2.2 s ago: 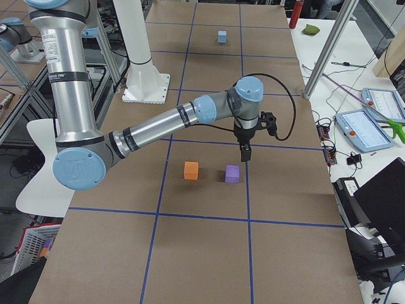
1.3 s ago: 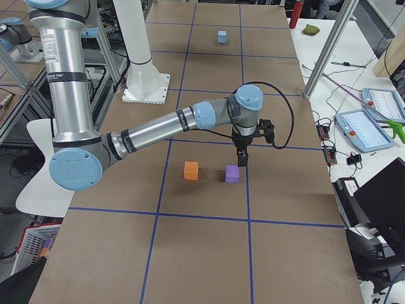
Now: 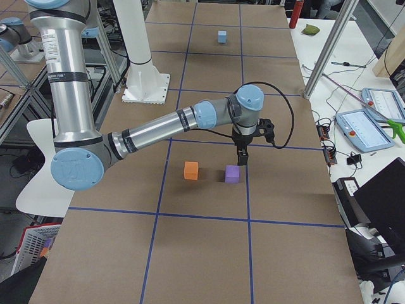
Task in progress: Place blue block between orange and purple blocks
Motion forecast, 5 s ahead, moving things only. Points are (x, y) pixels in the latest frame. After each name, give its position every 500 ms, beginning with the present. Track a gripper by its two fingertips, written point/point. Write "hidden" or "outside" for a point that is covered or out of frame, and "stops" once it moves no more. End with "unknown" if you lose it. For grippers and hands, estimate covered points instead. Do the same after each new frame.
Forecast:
light blue block: (222, 37) (222, 37) (222, 37) (222, 37) (222, 37) (222, 37) (222, 37) (222, 43) (222, 50) (221, 63) (220, 88)
robot's left gripper: outside/(217, 0) (220, 0)/(218, 5) (222, 14)/(221, 20) (225, 25)/(224, 32) (225, 30)/(225, 37) (224, 32)/(223, 38) (221, 34)/(221, 41) (220, 36)/(220, 42) (223, 40)/(223, 44) (217, 63)/(218, 67) (218, 90)/(219, 96)
robot's right gripper: (237, 146)/(240, 165) (237, 146)/(240, 164) (236, 146)/(239, 164) (235, 145)/(238, 164) (235, 145)/(238, 163) (234, 145)/(237, 163) (234, 144)/(237, 163) (233, 144)/(236, 162) (232, 142)/(235, 160) (231, 140)/(235, 158) (231, 138)/(235, 155)

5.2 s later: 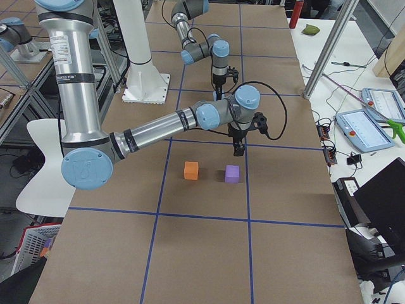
light blue block: (219, 97) hidden hidden hidden hidden hidden (216, 106) (216, 106) (216, 106) (216, 123) (215, 143)
robot's left gripper: (217, 97)/(218, 103) (214, 103)/(213, 110) (216, 99)/(216, 108) (227, 73)/(228, 81) (229, 49)/(231, 55) stops
robot's right gripper: (231, 137)/(236, 155) (230, 135)/(236, 152) (230, 132)/(235, 150) (228, 121)/(230, 137) (218, 101)/(217, 114) (211, 95)/(209, 107) (214, 98)/(212, 110) (216, 101)/(216, 112) (216, 104)/(218, 114) (222, 104)/(223, 113) (221, 131)/(222, 140)

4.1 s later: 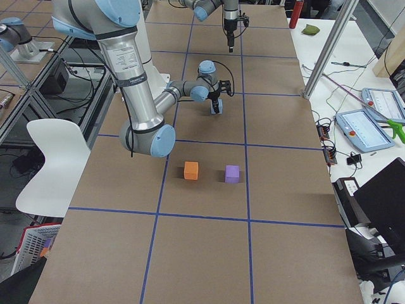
light blue block: (216, 106) (216, 126) (215, 145) (215, 157) (214, 162) (213, 167) stops
robot's right gripper: (216, 104)/(218, 114) (223, 106)/(223, 114) (221, 134)/(221, 144) (215, 157)/(214, 168) (218, 164)/(216, 174) (214, 166)/(212, 176) (212, 167)/(211, 177) (214, 167)/(213, 177) (214, 168)/(214, 178) (212, 163)/(212, 178) (214, 153)/(213, 170)

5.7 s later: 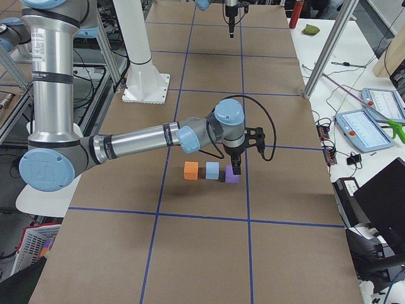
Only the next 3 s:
robot's left gripper: (231, 34)/(231, 40) (236, 6)/(233, 11) outside outside stops
robot's right gripper: (236, 153)/(237, 172) (242, 149)/(244, 169) (241, 146)/(244, 165) (240, 142)/(243, 160) stops

